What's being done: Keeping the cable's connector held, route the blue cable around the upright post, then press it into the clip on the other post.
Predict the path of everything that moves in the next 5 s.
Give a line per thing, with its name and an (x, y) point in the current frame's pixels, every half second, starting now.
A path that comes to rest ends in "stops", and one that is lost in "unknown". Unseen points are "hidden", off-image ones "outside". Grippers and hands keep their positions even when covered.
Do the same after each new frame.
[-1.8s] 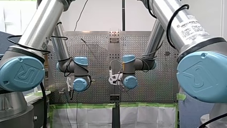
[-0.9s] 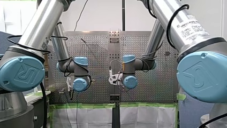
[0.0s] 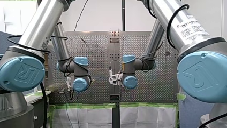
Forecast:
blue cable: (78, 94) (78, 94) (78, 94) (78, 93) (77, 92) (75, 91) (73, 90) (73, 88) (72, 82) (71, 76) (67, 72)
robot's left gripper: (89, 78) (89, 78) (89, 78) (89, 77) (89, 76) (88, 74) (87, 74) (86, 67) (84, 54) (81, 43) (77, 34)
robot's right gripper: (122, 75) (122, 75) (122, 75) (122, 75) (121, 77) (122, 87) (122, 85) (119, 72) (115, 55) (111, 42) (111, 39)

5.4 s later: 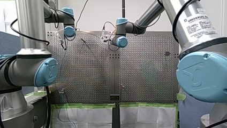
blue cable: (64, 69) (62, 69) (67, 74) (75, 77) (79, 80) (80, 81) (80, 82) (80, 82) (82, 82) (82, 80) (83, 79)
robot's left gripper: (73, 31) (74, 31) (76, 39) (78, 44) (80, 47) (81, 48) (80, 48) (81, 51) stops
robot's right gripper: (109, 39) (109, 34) (109, 41) (109, 45) (110, 52) (111, 58) (111, 65) (112, 77) (113, 87) (115, 97) (120, 109)

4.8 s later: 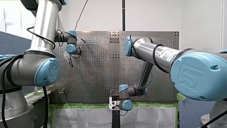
blue cable: (83, 79) (84, 78) (85, 77) (87, 76) (87, 75) (88, 74) stops
robot's left gripper: (80, 51) (80, 51) (80, 51) (79, 51) (79, 51) (77, 51) (76, 51) (76, 51) (76, 52) (78, 52) (77, 54)
robot's right gripper: (118, 104) (124, 117) (129, 121) (132, 112) (131, 106) (132, 101) (132, 95) (135, 92) (137, 97) stops

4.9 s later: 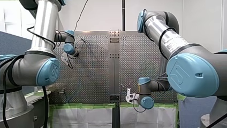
robot's left gripper: (77, 54) (78, 57) (79, 61) (81, 64) (80, 65) (80, 56) (79, 52) (77, 50) (76, 50) (76, 46) (75, 45)

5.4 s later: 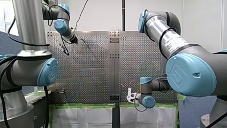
robot's left gripper: (76, 40) (77, 33) (79, 35) (80, 29) (80, 26) (81, 28) (83, 30) (82, 32) (82, 33) (81, 35) (79, 35)

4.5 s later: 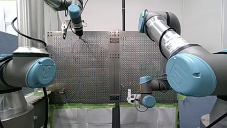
robot's left gripper: (81, 35) (79, 35) (80, 34) (89, 37) (93, 44) (93, 48) (94, 46) (93, 49) (91, 54) (91, 60) (92, 66)

